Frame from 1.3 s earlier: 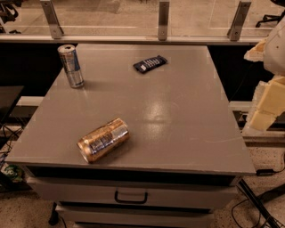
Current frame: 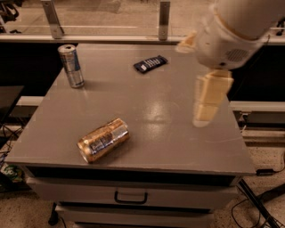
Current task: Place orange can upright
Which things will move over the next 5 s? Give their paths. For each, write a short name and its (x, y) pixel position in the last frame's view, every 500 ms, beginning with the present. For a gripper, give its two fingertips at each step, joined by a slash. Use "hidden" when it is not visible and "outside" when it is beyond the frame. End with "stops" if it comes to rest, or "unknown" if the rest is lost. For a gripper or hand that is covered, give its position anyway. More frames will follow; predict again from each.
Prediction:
orange can: (104, 140) (104, 140) (104, 140) (104, 140) (104, 140) (104, 140) (104, 141) (105, 136) (106, 125) (105, 113) (104, 102)
robot gripper: (200, 124)/(178, 49) (174, 134)/(145, 65) (149, 143)/(112, 81) (129, 153)/(88, 96) (122, 163)/(87, 110) (118, 165)/(86, 116) (108, 160)/(91, 130) (107, 154)/(93, 126) (107, 140)/(94, 114) (103, 127)/(95, 101) (99, 114)/(95, 89)

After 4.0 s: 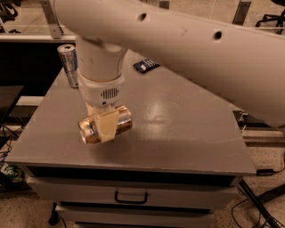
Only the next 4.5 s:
orange can: (106, 125) (105, 113) (104, 102) (106, 94) (112, 93) (112, 96) (110, 100) (108, 104) (106, 109) (104, 113)
robot gripper: (107, 140)/(94, 114) (103, 127)/(95, 101) (99, 114)/(95, 89) (98, 104)/(99, 80) (103, 100)/(109, 78) (103, 103)/(110, 81) (102, 106)/(110, 85) (100, 111)/(108, 89) (99, 117)/(106, 94) (97, 122)/(105, 97)

